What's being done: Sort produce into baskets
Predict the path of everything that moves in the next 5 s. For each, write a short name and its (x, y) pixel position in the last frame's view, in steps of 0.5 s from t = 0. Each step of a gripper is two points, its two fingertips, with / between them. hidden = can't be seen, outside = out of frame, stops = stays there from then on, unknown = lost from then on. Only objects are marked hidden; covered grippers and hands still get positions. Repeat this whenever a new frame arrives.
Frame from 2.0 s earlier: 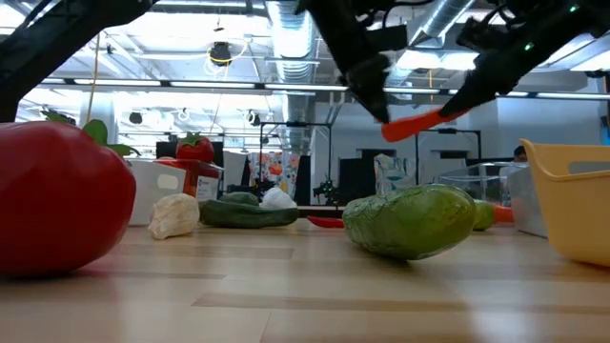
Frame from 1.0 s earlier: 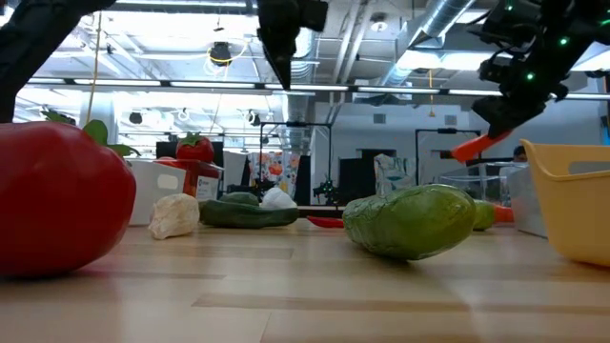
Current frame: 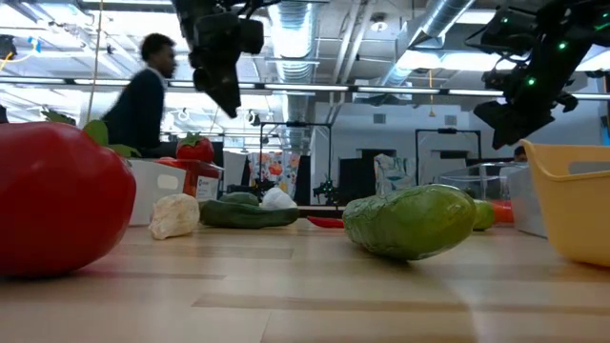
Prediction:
beige garlic bulb: (174, 216) (174, 216) (174, 216) (174, 216) (174, 216) (174, 216) (174, 216) (174, 216) (174, 216) (167, 195) (148, 141)
robot's left gripper: (233, 117)/(237, 107) (207, 135)/(206, 125) (206, 135)/(209, 124) (210, 135)/(212, 121) (199, 143)/(203, 131) (188, 178)/(185, 168) (182, 193)/(179, 185) (185, 223)/(178, 229) (188, 220)/(177, 228) (182, 221)/(174, 225) (189, 153)/(181, 151)

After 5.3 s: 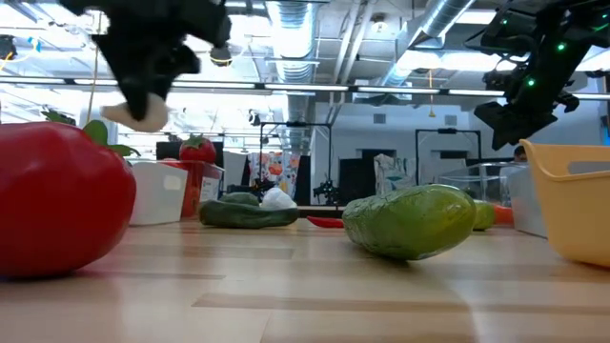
beige garlic bulb: (138, 112) (98, 108) (89, 106) hidden hidden hidden hidden hidden hidden hidden hidden
white garlic bulb: (277, 203) (277, 203) (277, 203) (277, 203) (277, 203) (277, 203) (277, 203) (283, 188) (255, 136) (155, 101) hidden
robot's left gripper: (151, 123)/(139, 120) (105, 113)/(91, 113) (106, 113)/(88, 112) (169, 123)/(148, 125) (272, 119)/(286, 120) (268, 184)/(288, 185) (265, 209)/(282, 213) (269, 207)/(279, 210) (266, 130)/(271, 127) (170, 91)/(163, 84) (27, 131)/(11, 133)
robot's right gripper: (493, 149)/(510, 145) (493, 149)/(510, 145) (493, 149)/(510, 145) (493, 149)/(510, 145) (493, 149)/(510, 145) (493, 150)/(510, 146) (492, 151)/(509, 147) (486, 143)/(502, 140) (461, 118)/(475, 123) (446, 102)/(457, 111) (410, 77)/(418, 91)

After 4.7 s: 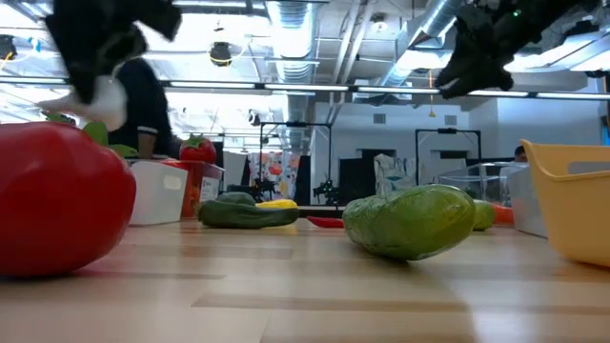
red chili pepper: hidden hidden hidden hidden hidden hidden (375, 196) (426, 155) (498, 126) (561, 125) hidden
robot's left gripper: (96, 107)/(85, 105) (0, 140)/outside (13, 148)/outside (67, 133)/(51, 136) (148, 117)/(139, 108) (160, 119)/(153, 111) (207, 107)/(199, 92) (250, 98)/(246, 84) (264, 94)/(261, 83) (277, 84)/(276, 71) (282, 80)/(281, 67)
robot's right gripper: (433, 86)/(442, 98) (390, 76)/(396, 91) (380, 101)/(379, 113) (380, 178)/(377, 181) (391, 232)/(388, 229) (388, 230)/(386, 229) (382, 203)/(381, 202) (429, 148)/(427, 149) (520, 121)/(517, 121) (594, 115)/(591, 115) (599, 121)/(586, 121)

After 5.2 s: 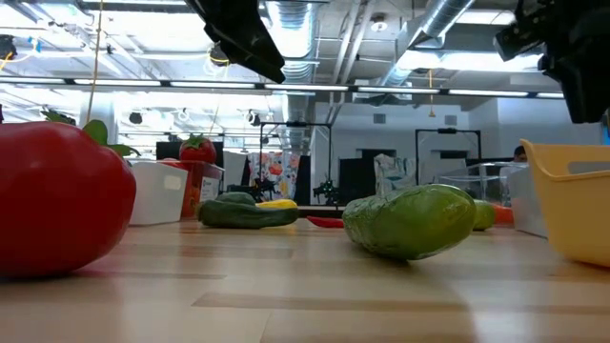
robot's left gripper: (282, 80)/(281, 67) (282, 80)/(281, 67) (281, 81)/(280, 68) (260, 92)/(253, 83) (209, 90)/(202, 77) (195, 110)/(189, 94) (221, 100)/(217, 80) (230, 85)/(225, 64) stops
robot's right gripper: (596, 121)/(582, 122) (443, 77)/(442, 95) (416, 193)/(415, 193) (411, 227)/(411, 223) (413, 226)/(413, 226) (419, 222)/(419, 222) (450, 131)/(450, 131) (536, 96)/(536, 97) (570, 105)/(564, 108) (442, 116)/(439, 122) (344, 193)/(345, 191)

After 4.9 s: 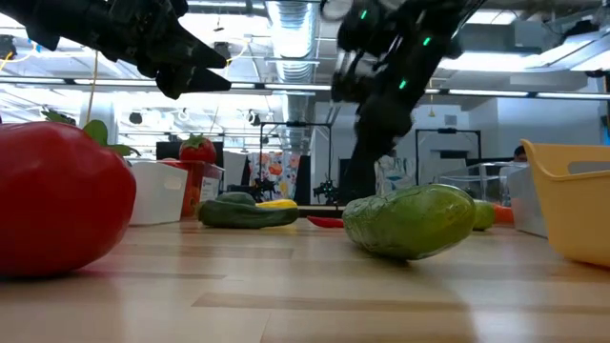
red chili pepper: (333, 222) (331, 222) (336, 217) (414, 164) (526, 104) (581, 123) hidden hidden hidden hidden hidden
robot's right gripper: (348, 176)/(349, 176) (338, 224)/(340, 221) (341, 225)/(341, 225) (409, 135)/(408, 136) (568, 100)/(566, 101) (606, 115)/(601, 116) (510, 96)/(511, 109) (388, 124)/(390, 131) (392, 205)/(396, 205) (407, 226)/(410, 224) (417, 228)/(419, 226)

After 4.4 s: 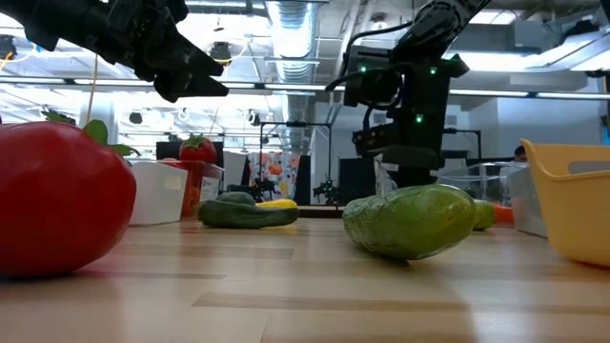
robot's right gripper: (406, 226)/(409, 224) (418, 228)/(419, 226) (409, 226)/(411, 225) (419, 218)/(424, 216) (434, 213)/(448, 210) (445, 213)/(460, 210) (439, 226)/(451, 224) (435, 225)/(442, 224) (432, 225)/(437, 224) (433, 225)/(439, 224) (414, 223)/(430, 224)

